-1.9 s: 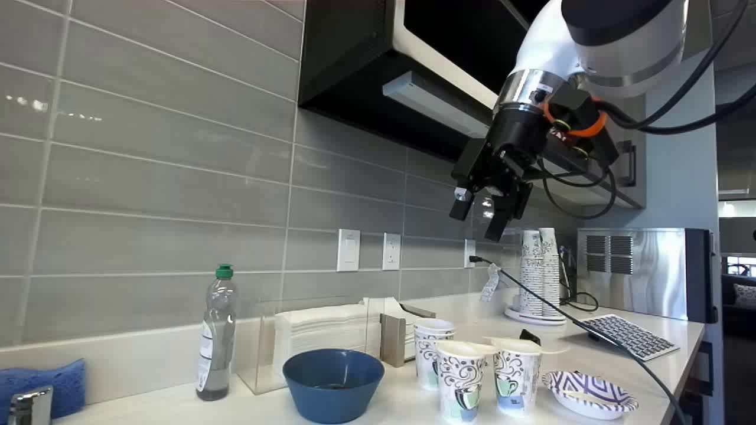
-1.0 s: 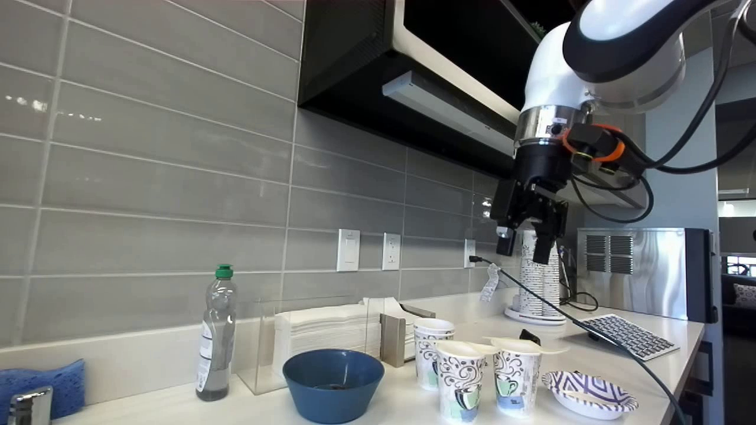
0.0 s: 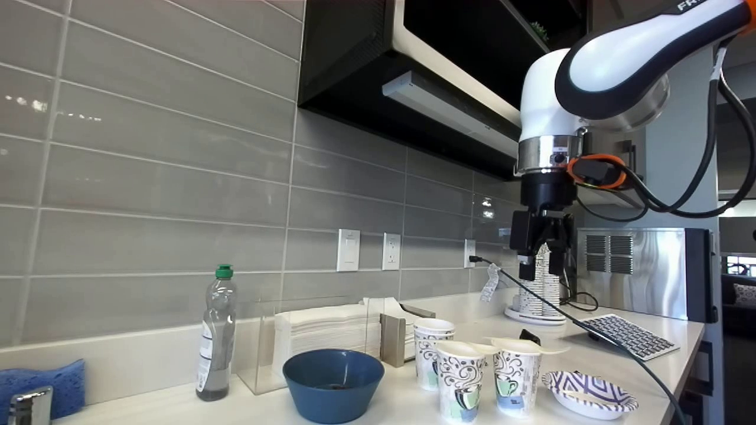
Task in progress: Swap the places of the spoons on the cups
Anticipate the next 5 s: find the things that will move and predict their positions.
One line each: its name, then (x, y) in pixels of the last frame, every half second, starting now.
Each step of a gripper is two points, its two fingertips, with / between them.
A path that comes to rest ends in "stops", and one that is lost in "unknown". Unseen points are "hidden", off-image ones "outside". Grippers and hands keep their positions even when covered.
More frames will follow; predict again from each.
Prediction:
white plastic spoon: (528, 346) (528, 346) (528, 346) (528, 346) (528, 346) (527, 344) (525, 332) (523, 311) (525, 320) (520, 349) (516, 377)
gripper: (556, 275)/(528, 280) (548, 297)/(523, 304) (539, 316)/(521, 329) (530, 326)/(514, 340) (523, 335)/(513, 345) (516, 342)/(514, 344) (513, 329)/(511, 331) (513, 309)/(511, 311) (514, 310)/(512, 312) (498, 317)/(497, 319) (493, 360)/(493, 364)

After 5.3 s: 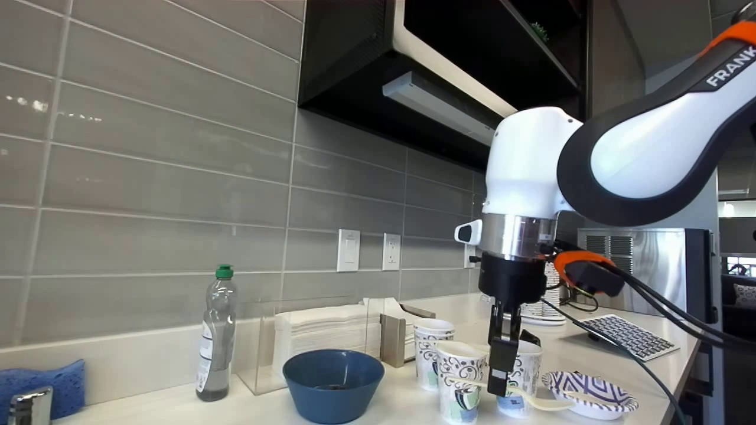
gripper: (496, 386)/(496, 391) outside outside (512, 403)/outside (533, 357)/(541, 382) (511, 300)/(518, 319) (482, 301)/(487, 318) (467, 321)/(470, 341) (464, 325)/(466, 346) (459, 330)/(461, 349) (458, 333)/(459, 350)

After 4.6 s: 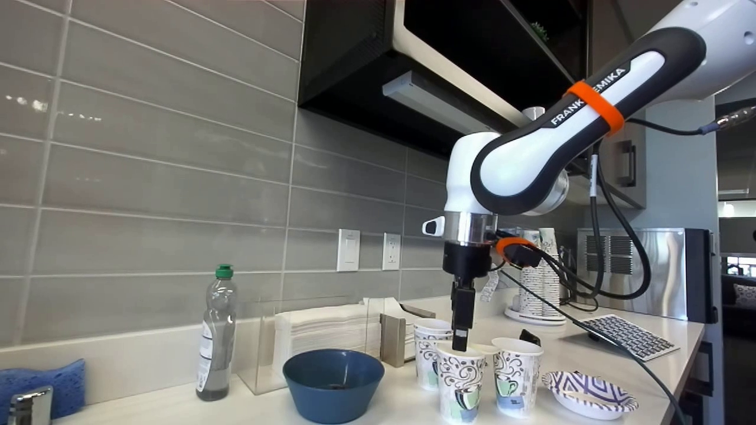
white plastic spoon: (468, 347) (468, 347) (466, 342) (476, 333) (501, 330) (520, 341) stops
gripper: (458, 330)/(460, 349) (457, 337)/(458, 351) (457, 345)/(458, 350) (462, 328)/(461, 331) (497, 332)/(496, 334) (515, 340)/(514, 342) (517, 339)/(515, 341) (515, 341)/(513, 343) (516, 344)/(512, 347) (520, 335)/(508, 344) (523, 304)/(507, 317)

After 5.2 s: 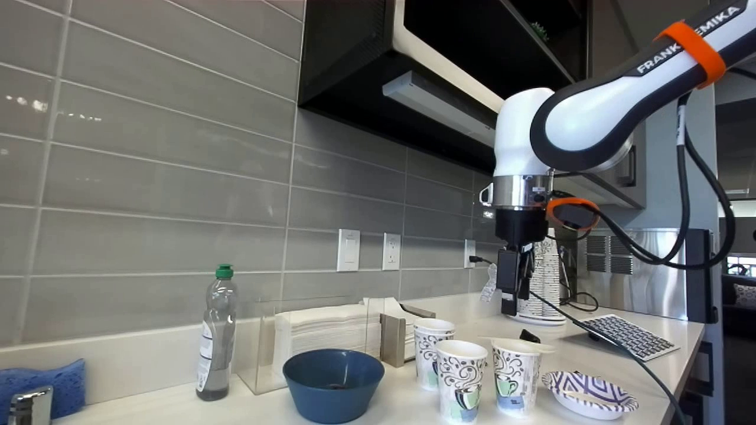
gripper: (522, 299)/(510, 314) (523, 304)/(516, 324) (517, 333)/(514, 354) (519, 389)/(524, 420) (511, 424)/outside outside outside outside outside outside (510, 372)/(510, 377)

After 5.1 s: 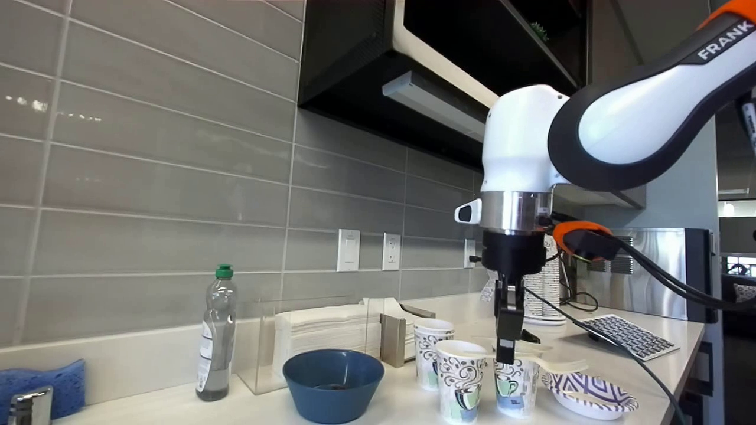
white plastic spoon: (523, 360) (495, 321) (476, 328) (469, 339) (466, 343) stops
gripper: (504, 357)/(505, 361) (483, 318)/(482, 320) (464, 324)/(463, 326) (459, 338)/(458, 340) (456, 341)/(454, 343) stops

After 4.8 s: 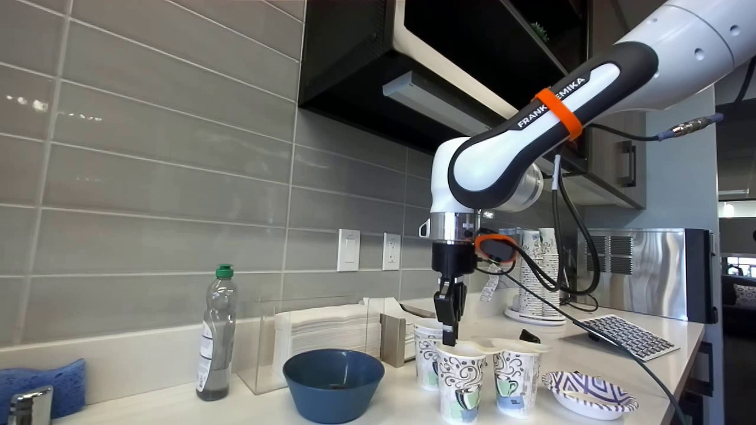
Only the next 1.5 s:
gripper: (452, 343)/(451, 345) (455, 339)/(448, 347) (460, 323)/(446, 336) (491, 301)/(468, 310)

